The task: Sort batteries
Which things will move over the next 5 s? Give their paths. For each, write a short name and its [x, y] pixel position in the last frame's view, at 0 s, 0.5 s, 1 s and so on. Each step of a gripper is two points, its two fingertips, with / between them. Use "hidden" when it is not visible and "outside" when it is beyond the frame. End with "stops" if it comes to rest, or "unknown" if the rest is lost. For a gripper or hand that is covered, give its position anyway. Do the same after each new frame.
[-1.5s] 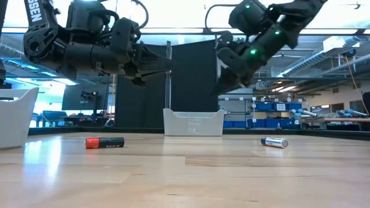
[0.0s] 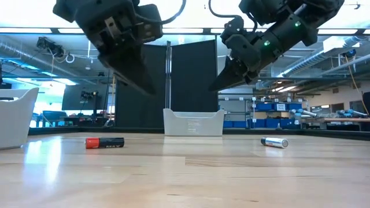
red and black battery: [105, 143] [106, 143] [107, 143] [108, 143] [107, 143] [104, 143] [106, 137] [98, 100] [75, 58] hidden hidden
robot's left gripper: [156, 94]/[156, 94] [118, 114]/[118, 110] [109, 126]/[109, 121] [108, 146]/[108, 145] [132, 137]/[129, 136] [100, 145]/[96, 146] [99, 147]/[96, 147] [113, 100]/[111, 100] [48, 50]/[43, 47] outside outside
robot's right gripper: [210, 90]/[210, 90] [208, 87]/[208, 87] [207, 84]/[207, 85] stops

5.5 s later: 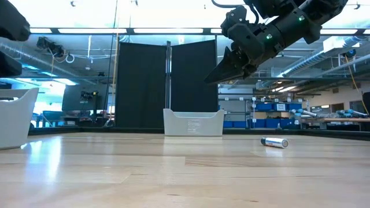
robot's left gripper: outside outside outside outside outside outside outside outside [67, 61]/[67, 61] [135, 56]/[135, 55] [139, 56]/[138, 55]
robot's right gripper: [206, 82]/[206, 82] [206, 82]/[206, 82] [206, 82]/[206, 82] [206, 82]/[206, 82] [206, 82]/[206, 82] [206, 82]/[206, 82] [206, 81]/[206, 82] [205, 81]/[205, 81] [217, 70]/[217, 71] [236, 79]/[238, 80] [253, 91]/[259, 96]

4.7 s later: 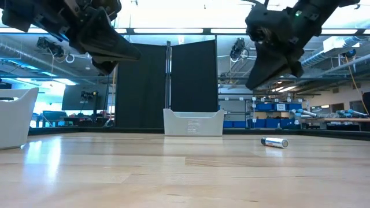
silver battery: [275, 142] [279, 142] [284, 143] [287, 143] hidden hidden hidden hidden hidden hidden hidden
robot's left gripper: [139, 55]/[138, 55] [139, 56]/[138, 55] [139, 56]/[139, 56] [138, 59]/[138, 58] [138, 60]/[138, 59] [138, 61]/[137, 60] [138, 61]/[138, 60] [138, 61]/[138, 60] [141, 57]/[141, 57] [155, 48]/[155, 48] [164, 52]/[163, 52]
robot's right gripper: [249, 87]/[250, 88] [256, 107]/[264, 112] [270, 140]/[280, 142] [282, 144]/[285, 144] [307, 67]/[306, 70] outside outside outside outside [345, 89]/[344, 90] [243, 76]/[243, 76]

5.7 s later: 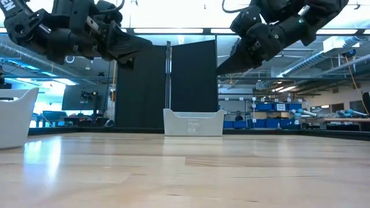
robot's left gripper: [152, 44]/[151, 44] [139, 41]/[139, 41] [133, 33]/[133, 32] [120, 32]/[120, 32] [102, 41]/[102, 40] [100, 61]/[100, 61] [97, 75]/[97, 75] stops
robot's right gripper: [215, 73]/[215, 73] [236, 62]/[236, 62] [259, 59]/[259, 59] [275, 68]/[275, 68] [283, 60]/[283, 60] [282, 68]/[282, 68] [279, 80]/[279, 80] stops

